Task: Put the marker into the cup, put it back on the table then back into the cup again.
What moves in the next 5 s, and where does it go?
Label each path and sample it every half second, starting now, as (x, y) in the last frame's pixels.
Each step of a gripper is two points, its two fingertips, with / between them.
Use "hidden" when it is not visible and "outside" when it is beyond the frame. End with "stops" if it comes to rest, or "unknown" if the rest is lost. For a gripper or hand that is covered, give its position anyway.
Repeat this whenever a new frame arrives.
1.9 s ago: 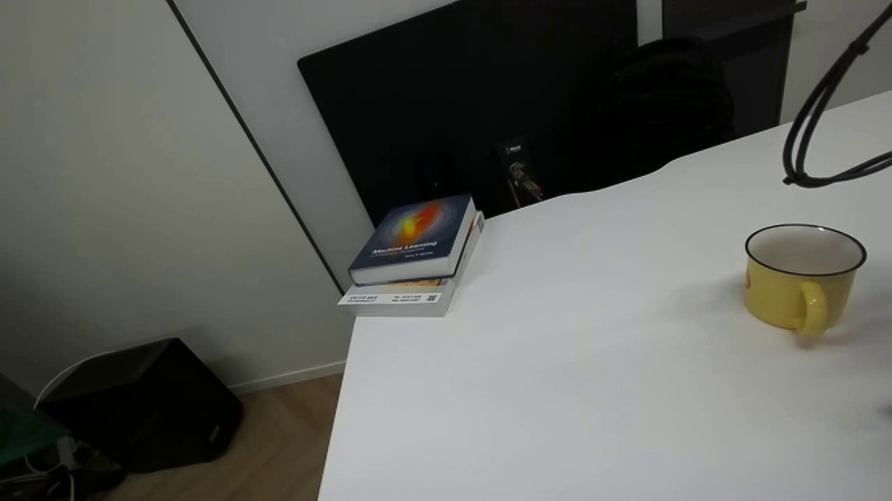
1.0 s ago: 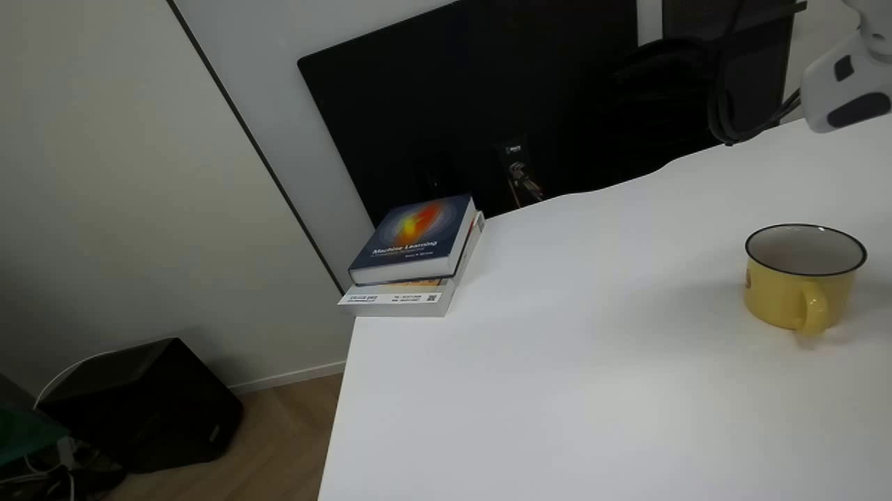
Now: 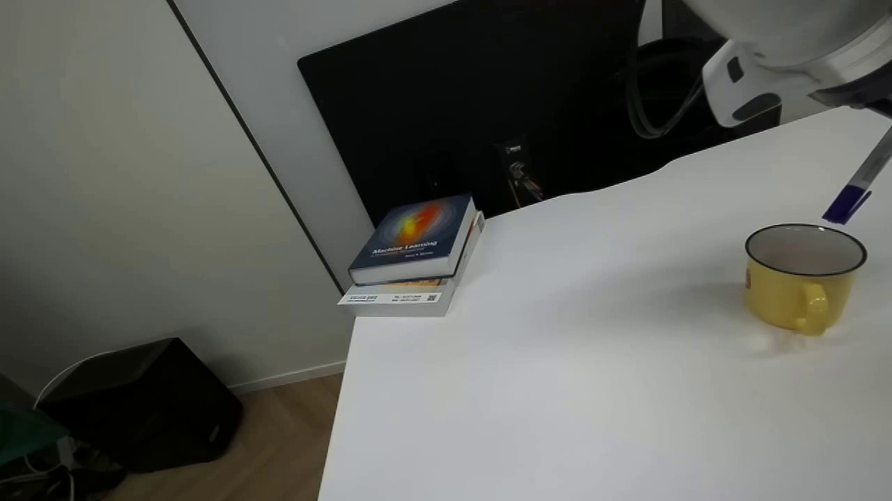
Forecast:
white marker with blue cap: (867, 171) (844, 211) (820, 246) (808, 256) stops
black robot gripper: outside (853, 175)/(866, 182) (837, 199)/(849, 205) (820, 210)/(833, 217) (798, 180)/(850, 213) (797, 169)/(853, 214) (802, 167)/(855, 217) (810, 177)/(863, 225) (813, 194)/(867, 229) (817, 210)/(854, 225) (819, 212)/(849, 225)

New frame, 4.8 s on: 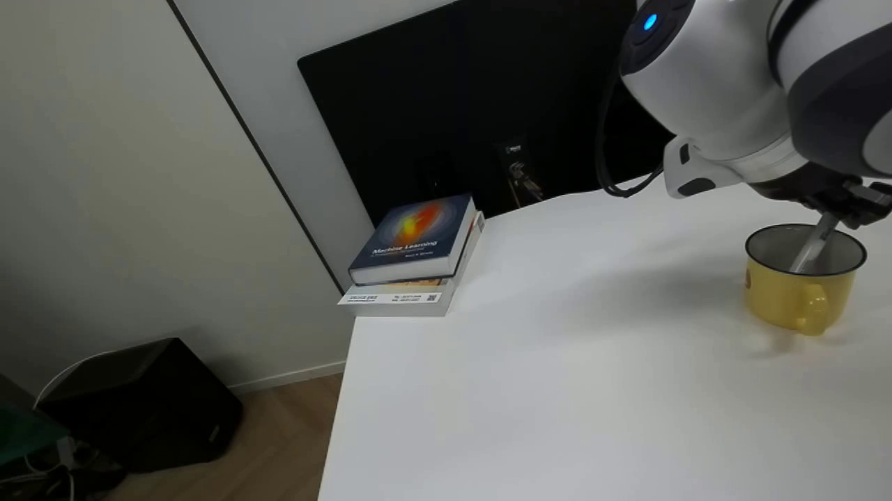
white marker with blue cap: (807, 256) (807, 256) (807, 256) (804, 255) (805, 256) (800, 240) (812, 185) (822, 142) hidden hidden hidden
black robot gripper: (827, 213)/(840, 221) (809, 211)/(860, 230) (800, 207)/(859, 244) (807, 220)/(845, 237) (821, 224)/(835, 233) (816, 205)/(831, 213) (829, 143)/(844, 151) (839, 93)/(854, 102) outside outside outside

